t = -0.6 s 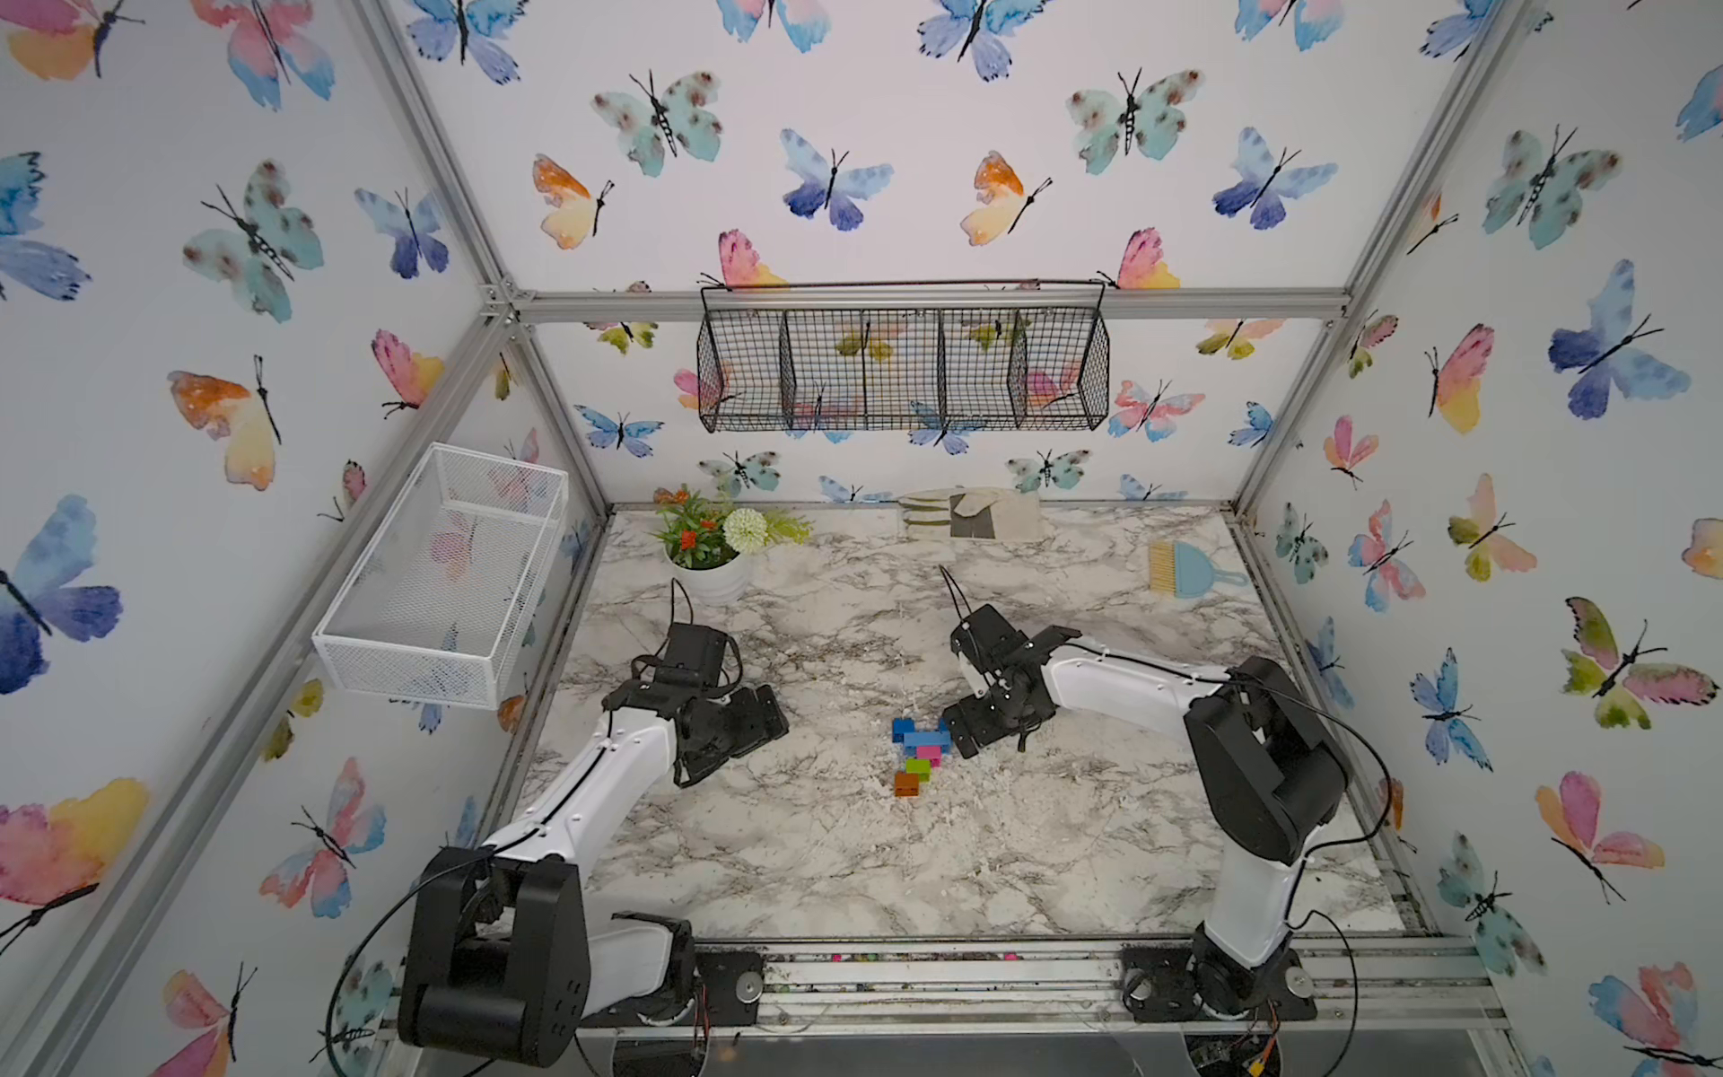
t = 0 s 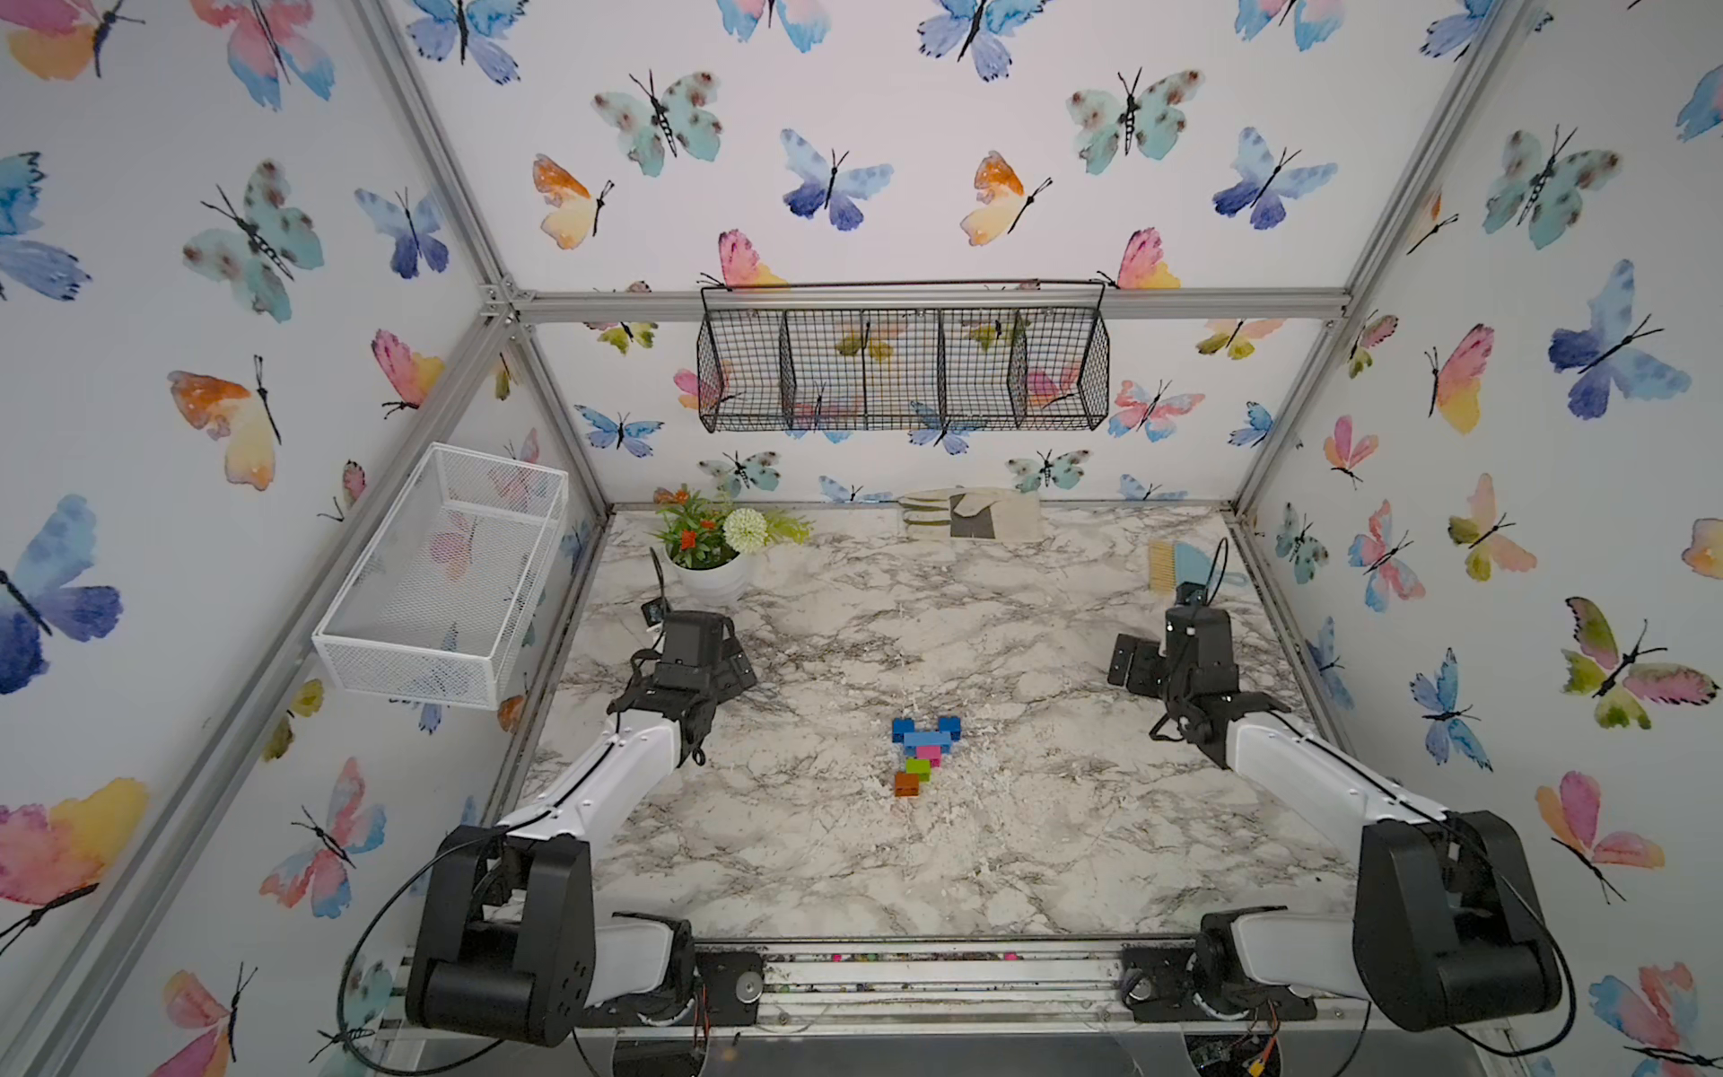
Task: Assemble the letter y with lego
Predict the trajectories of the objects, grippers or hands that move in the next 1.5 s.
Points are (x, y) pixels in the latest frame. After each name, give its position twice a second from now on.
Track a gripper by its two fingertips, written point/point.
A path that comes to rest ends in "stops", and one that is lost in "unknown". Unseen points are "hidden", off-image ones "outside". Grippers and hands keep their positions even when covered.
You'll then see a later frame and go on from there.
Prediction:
left gripper: (732, 644)/(751, 681) (600, 716)/(678, 676) (608, 689)/(695, 665) (622, 668)/(713, 652)
right gripper: (1109, 681)/(1120, 638) (1128, 654)/(1209, 670) (1109, 654)/(1201, 662) (1115, 644)/(1209, 652)

